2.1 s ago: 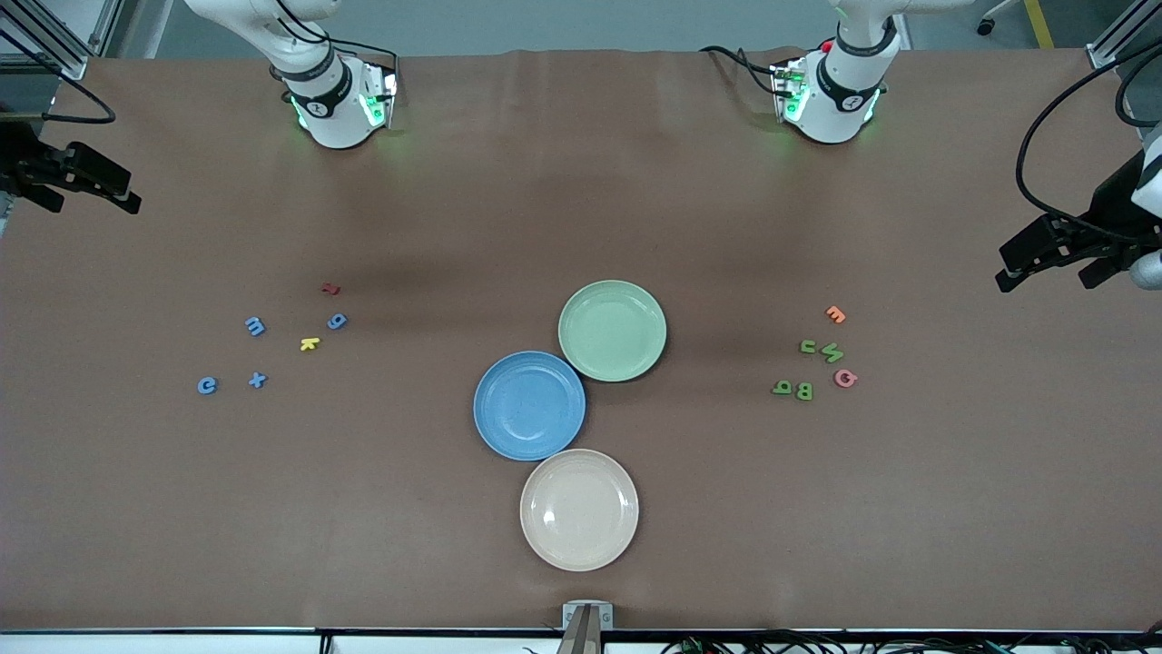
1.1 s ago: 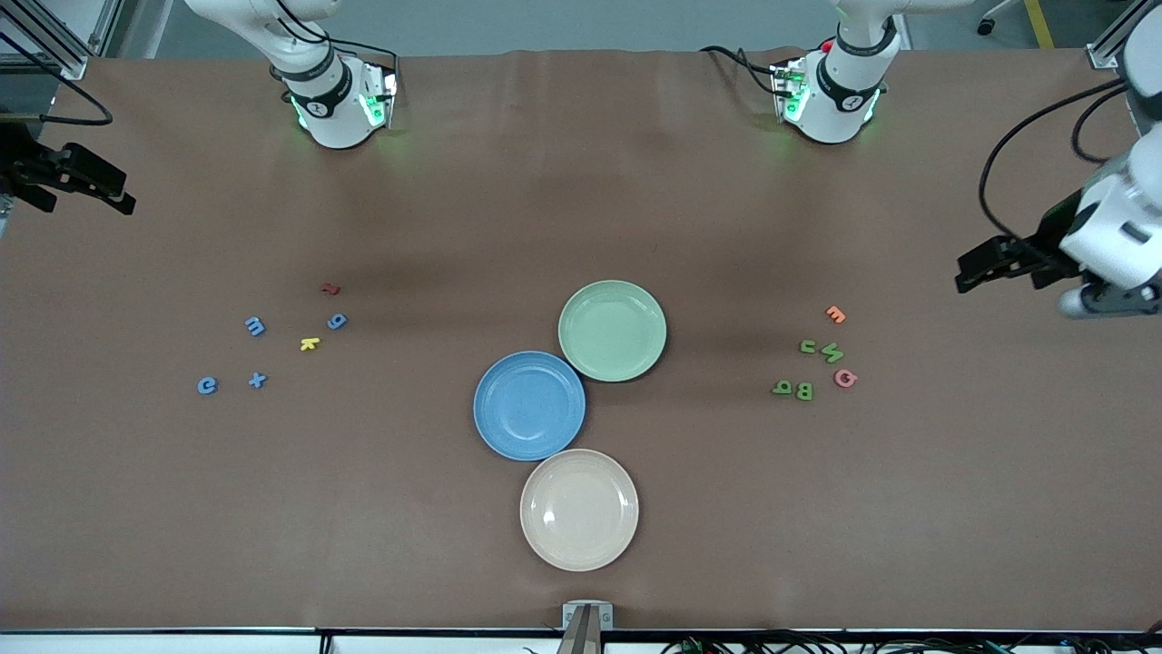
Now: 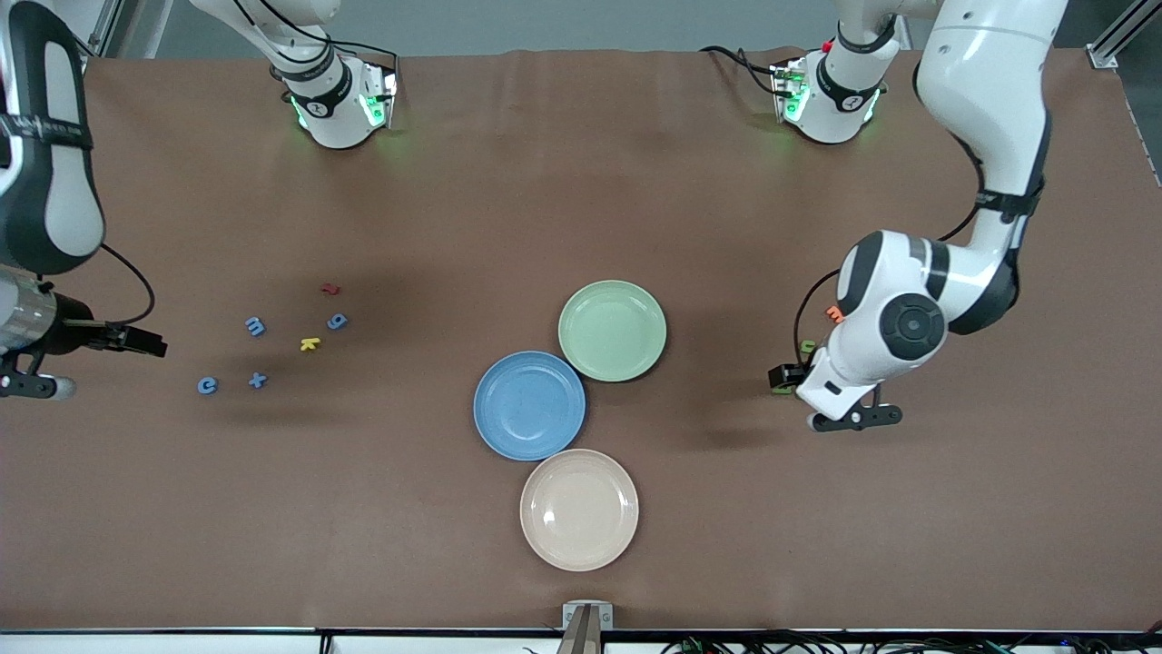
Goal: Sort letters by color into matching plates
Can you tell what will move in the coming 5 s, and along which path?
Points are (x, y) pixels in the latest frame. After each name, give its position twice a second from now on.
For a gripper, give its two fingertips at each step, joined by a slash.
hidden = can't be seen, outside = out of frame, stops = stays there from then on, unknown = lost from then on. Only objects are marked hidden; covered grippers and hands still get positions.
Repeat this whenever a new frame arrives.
robot's left gripper: (782, 383)/(834, 377) (768, 385)/(814, 380) (764, 393)/(802, 388) (763, 395)/(797, 390) (761, 395)/(800, 389) (752, 390)/(796, 382) (753, 390)/(794, 382) (753, 391)/(791, 384) (754, 398)/(788, 391) (761, 401)/(782, 397) (762, 401)/(780, 397)
robot's right gripper: (106, 345)/(162, 351) (134, 370)/(183, 373) (165, 384)/(212, 385) (178, 384)/(221, 385) (186, 383)/(226, 384) (192, 387)/(218, 387) (195, 387)/(211, 387) (201, 385)/(218, 385) (273, 380)/(290, 384) (402, 370)/(417, 379) (472, 380)/(486, 392)

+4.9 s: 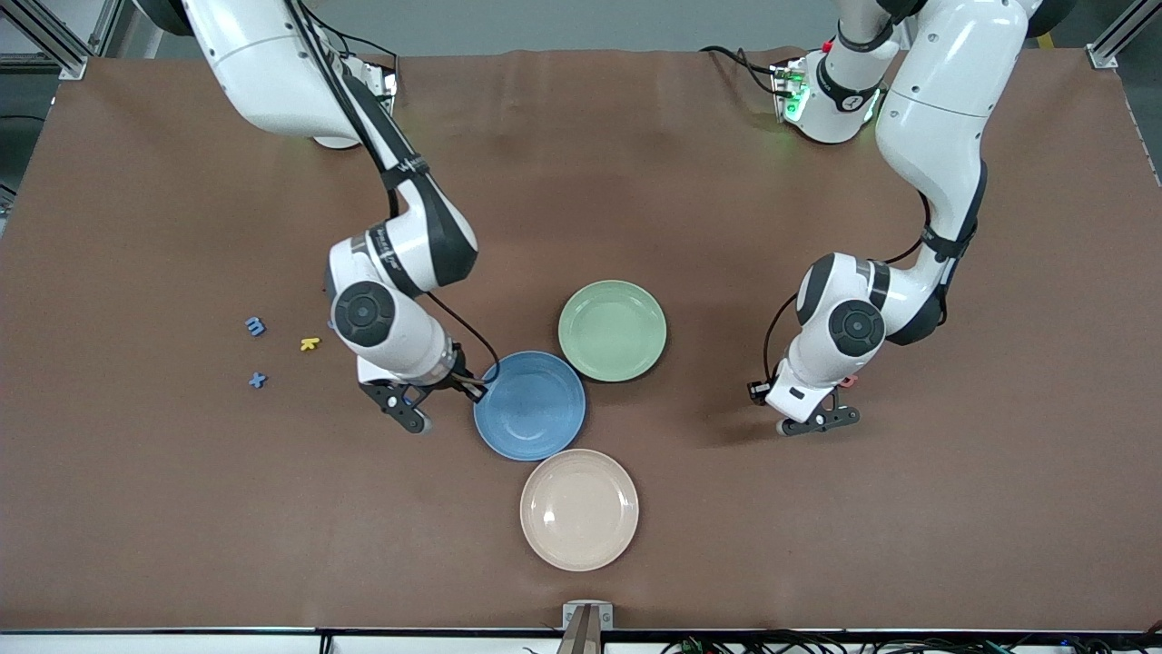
robot's left gripper: (762, 401)/(781, 397) (751, 388)/(770, 384) (674, 362)/(694, 357) (630, 341)/(649, 337) (610, 336)/(628, 331) (599, 337)/(634, 328) (623, 356)/(669, 342) (690, 361)/(737, 347) (734, 370)/(781, 358) (762, 386)/(808, 374) (763, 394)/(809, 382)
robot's right gripper: (459, 377)/(473, 388) (484, 385)/(497, 397) (497, 388)/(510, 400) (505, 388)/(518, 400) (505, 388)/(518, 400) (503, 388)/(517, 401) (487, 385)/(521, 416) (399, 393)/(442, 420) (256, 378)/(302, 388) (202, 379)/(247, 382) (230, 374)/(271, 376)

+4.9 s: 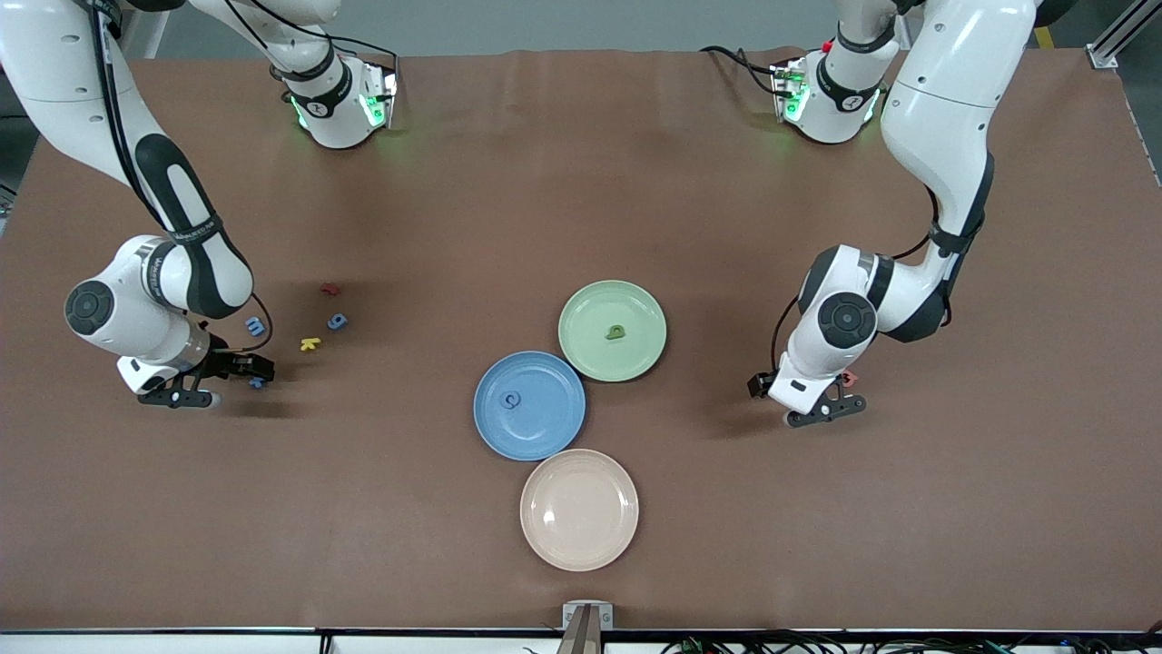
blue letter X: (258, 380) (258, 380) (254, 381) (255, 381) (302, 383) (379, 384) (423, 385) hidden hidden hidden (536, 412)
robot's left gripper: (763, 393)/(808, 382) (765, 399)/(811, 387) (776, 417)/(821, 406) (774, 411)/(819, 400) (779, 403)/(820, 393) (787, 403)/(815, 396) (792, 405)/(817, 398) (792, 406)/(820, 398) (791, 405)/(817, 399) (797, 405)/(815, 400) (776, 402)/(795, 397)
robot's right gripper: (228, 374)/(270, 376) (240, 375)/(270, 376) (248, 377)/(261, 377) (248, 377)/(261, 377) (295, 378)/(307, 380) (380, 379)/(392, 384) (461, 382)/(472, 389) (491, 386)/(502, 394) (515, 388)/(526, 397) (531, 393)/(541, 401) (536, 395)/(546, 404)

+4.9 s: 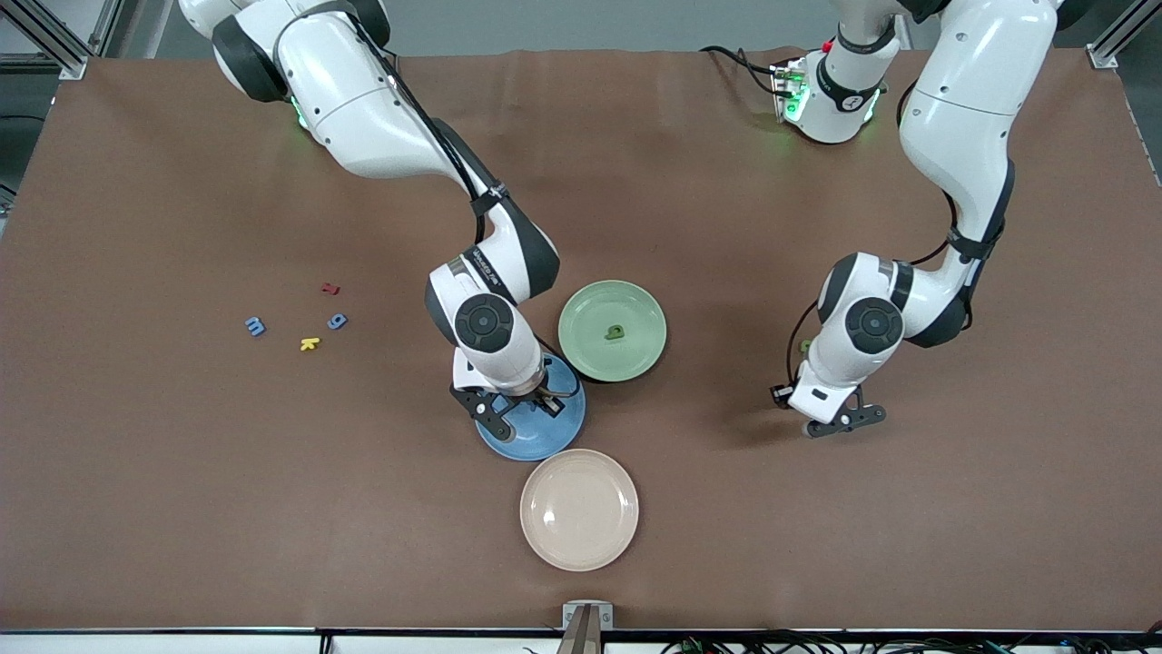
robot's left gripper: (787, 404)/(806, 400) (727, 382)/(746, 377) (637, 336)/(656, 330) (595, 317)/(613, 311) (584, 317)/(614, 308) (597, 336)/(642, 321) (672, 335)/(721, 326) (757, 334)/(806, 330) (784, 335)/(832, 334) (777, 336)/(822, 336) (776, 345)/(819, 346)
robot's right gripper: (536, 394)/(546, 403) (536, 395)/(546, 404) (535, 395)/(546, 404) (535, 395)/(545, 404) (535, 395)/(545, 404) (517, 391)/(548, 419) (401, 388)/(445, 411) (314, 345)/(355, 363) (293, 332)/(328, 353) (307, 321)/(340, 339) (320, 321)/(350, 336)

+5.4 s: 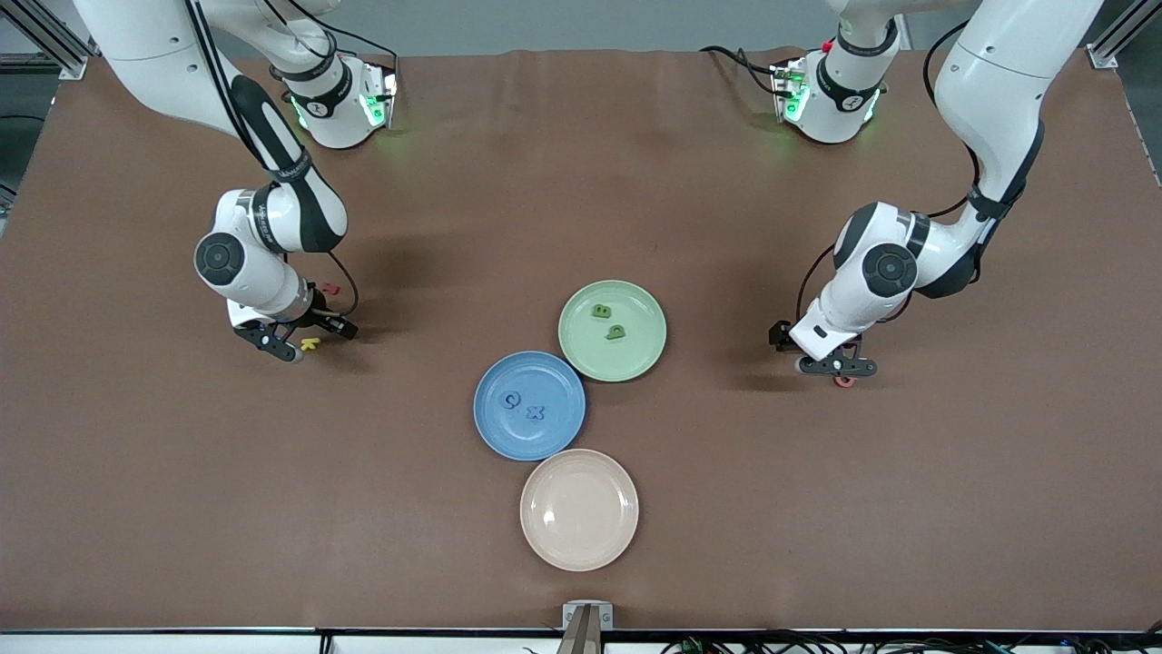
robot's left gripper: (780, 347)/(822, 349) (781, 349)/(817, 350) (780, 355)/(813, 355) (783, 359)/(810, 360) (786, 360)/(806, 361) (788, 361)/(801, 361) (771, 356)/(785, 355) (707, 336)/(720, 334) (648, 323)/(661, 320) (635, 323)/(650, 320) (624, 330)/(663, 321)
robot's right gripper: (322, 318)/(350, 332) (326, 316)/(349, 327) (338, 317)/(349, 322) (398, 338)/(410, 346) (471, 372)/(482, 381) (497, 379)/(507, 389) (517, 385)/(527, 394) (535, 393)/(545, 402) (545, 397)/(555, 406) (551, 402)/(561, 411) (546, 397)/(567, 415)

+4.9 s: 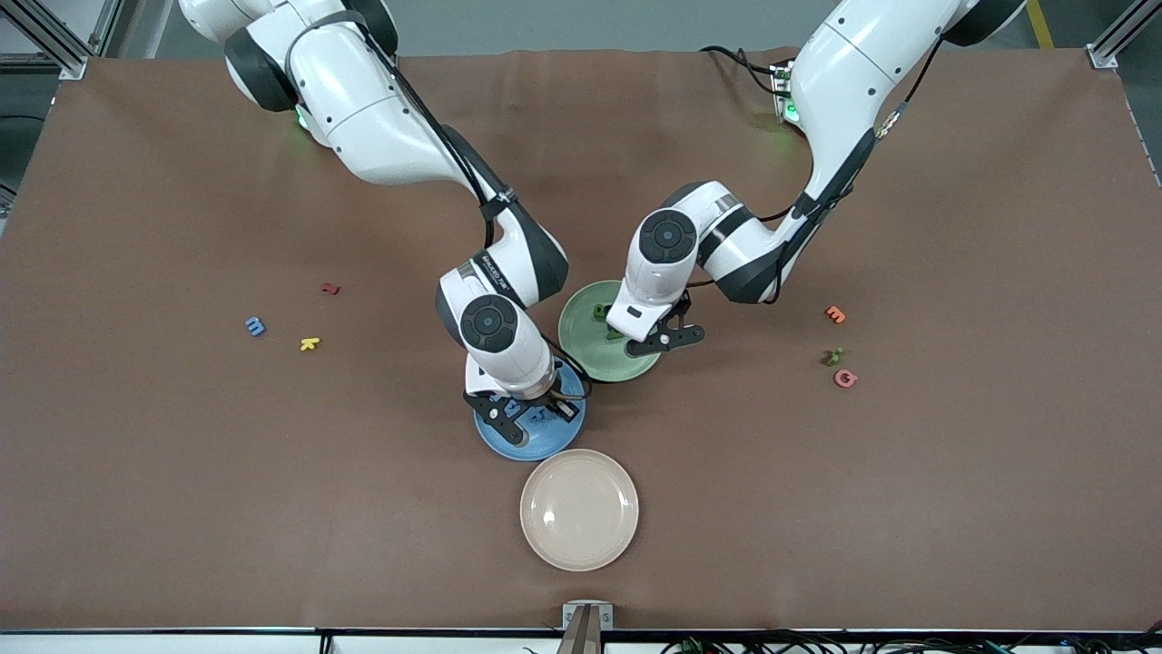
robot's left gripper: (623, 328)/(660, 320) (652, 349)/(691, 339) (712, 360)/(753, 353) (771, 359)/(812, 355) (802, 355)/(844, 355) (809, 354)/(851, 356) (805, 353)/(847, 355) (789, 357)/(830, 355) (783, 357)/(826, 356) (796, 352)/(839, 362) (795, 344)/(837, 356)
robot's right gripper: (550, 400)/(565, 412) (498, 385)/(539, 410) (352, 375)/(397, 395) (264, 344)/(312, 349) (188, 344)/(236, 330) (218, 333)/(262, 317) (231, 334)/(269, 318) (234, 334)/(266, 321) (242, 331)/(259, 324) (243, 331)/(256, 326) (271, 342)/(284, 339)

